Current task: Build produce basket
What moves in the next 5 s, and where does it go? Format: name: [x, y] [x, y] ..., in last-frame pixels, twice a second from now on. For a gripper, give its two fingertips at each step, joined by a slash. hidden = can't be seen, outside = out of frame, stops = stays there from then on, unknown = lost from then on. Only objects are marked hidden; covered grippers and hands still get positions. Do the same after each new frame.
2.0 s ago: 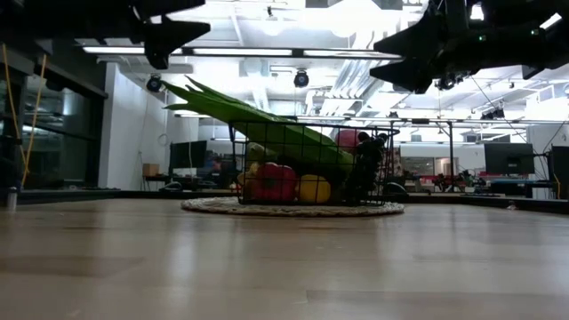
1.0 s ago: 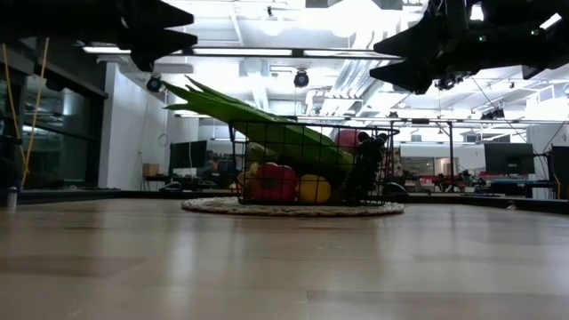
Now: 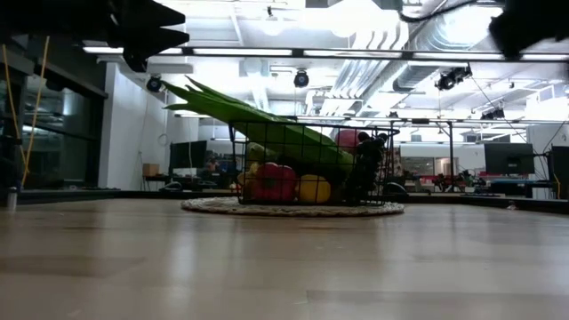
robot's left gripper: [189, 35]/[185, 19] [189, 37]/[185, 20] [189, 37]/[185, 21] [189, 37]/[185, 21] [189, 37]/[185, 21] [189, 37]/[185, 21] [189, 37]/[185, 21] [189, 37]/[185, 21] [189, 36]/[185, 21] [188, 16]/outside [193, 6]/outside
robot's right gripper: outside outside outside outside outside outside outside outside [525, 27]/[512, 67] [353, 29]/[351, 46] [349, 13]/[341, 36]

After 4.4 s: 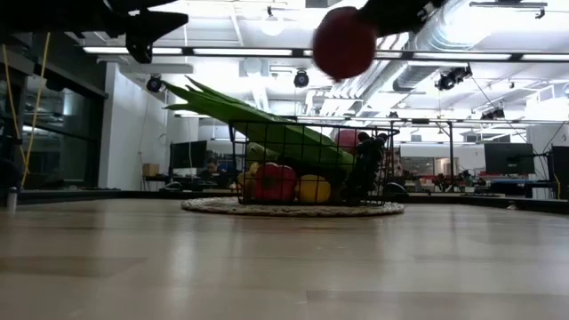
red pomegranate: [344, 44] [335, 38] [326, 33] [319, 37] [321, 76] [320, 99] [318, 106] [313, 118] [309, 129] stops
robot's left gripper: [188, 17]/outside [188, 7]/outside [212, 17]/outside [212, 18]/outside [212, 18]/outside [212, 19]/outside [212, 19]/outside [212, 19]/outside [210, 25]/[203, 7] [196, 35]/[189, 19] [190, 47]/[187, 35]
robot's right gripper: [369, 19]/[367, 37] [348, 20]/[340, 43] [345, 14]/[336, 36] [345, 14]/[336, 36] [333, 46]/[338, 59] [323, 95]/[335, 102] [323, 95]/[335, 104] [321, 97]/[337, 109] [338, 26]/[340, 52] [357, 24]/[353, 52] [355, 35]/[352, 58]

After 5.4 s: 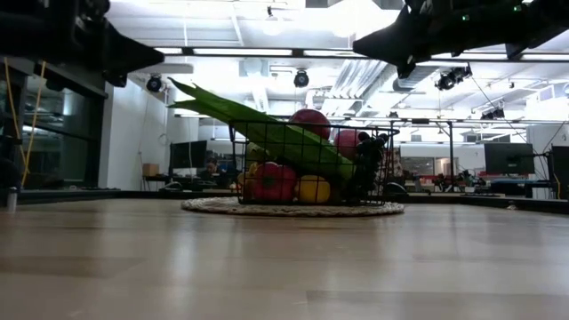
robot's left gripper: [166, 57]/[166, 57] [146, 65]/[146, 65] [143, 71]/[143, 71] [143, 64]/[143, 64] stops
robot's right gripper: [354, 47]/[354, 48] [362, 42]/[362, 42] [365, 43]/[365, 43] [374, 36]/[374, 36] [374, 36]/[374, 36] [374, 34]/[374, 34] [414, 27]/[414, 27] [445, 30]/[445, 30] [445, 76]/[445, 76] [446, 96]/[446, 96] [446, 96]/[446, 96]

